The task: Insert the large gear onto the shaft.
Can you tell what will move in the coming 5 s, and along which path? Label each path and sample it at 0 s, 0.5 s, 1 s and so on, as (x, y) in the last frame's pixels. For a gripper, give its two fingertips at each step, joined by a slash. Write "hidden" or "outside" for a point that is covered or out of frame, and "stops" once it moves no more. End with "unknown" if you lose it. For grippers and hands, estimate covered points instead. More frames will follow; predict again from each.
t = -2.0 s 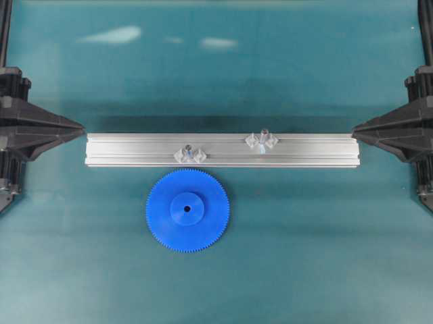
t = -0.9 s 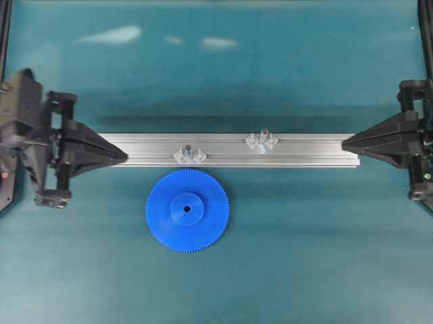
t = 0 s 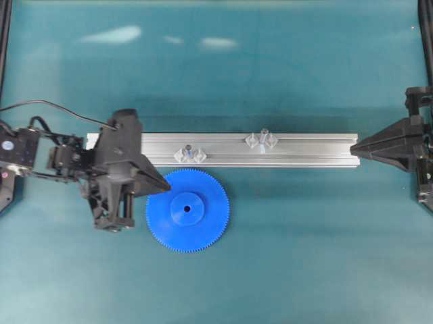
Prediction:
left gripper: (170, 186)/(170, 189) (181, 186)/(176, 209) (187, 184)/(177, 223) (189, 185)/(179, 225) (190, 186)/(181, 227) (190, 186)/(182, 228) (190, 187)/(182, 229) (190, 187)/(182, 229) (190, 188)/(183, 229) (190, 190)/(183, 228) (189, 192)/(184, 226)
right gripper: (350, 148)/(350, 152) (354, 147)/(354, 151) (357, 146)/(357, 150) stops

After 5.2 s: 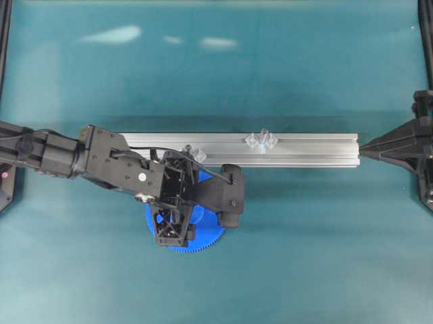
large blue gear: (187, 210) (187, 210) (187, 210) (187, 209) (191, 207) (203, 193) (217, 172) (237, 154) (254, 143) (259, 138) (264, 134)
left gripper: (189, 192)/(184, 225) (189, 192)/(184, 225) (189, 193)/(184, 225) (189, 192)/(184, 224) (193, 189)/(188, 222) (205, 175)/(200, 209) (219, 152)/(216, 189) (239, 134)/(236, 171) (255, 123)/(254, 159) (259, 119)/(259, 154) (263, 115)/(264, 149)

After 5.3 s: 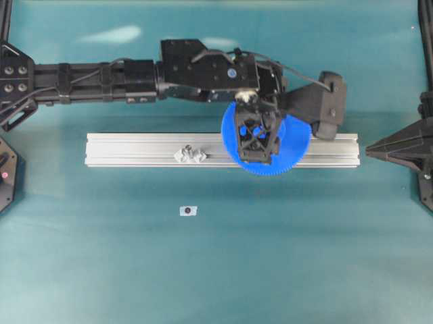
left gripper: (266, 112)/(267, 146) (265, 111)/(266, 145) (265, 111)/(266, 145) (265, 110)/(266, 145) (265, 110)/(266, 144) (265, 107)/(267, 145) (266, 101)/(269, 143) (266, 99)/(270, 143) (267, 99)/(271, 142) (267, 105)/(269, 150) (257, 110)/(258, 156)

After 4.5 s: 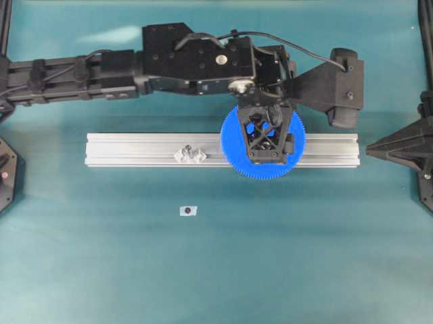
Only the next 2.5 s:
left gripper: (267, 105)/(269, 150) (257, 110)/(258, 156) (252, 114)/(252, 160) stops

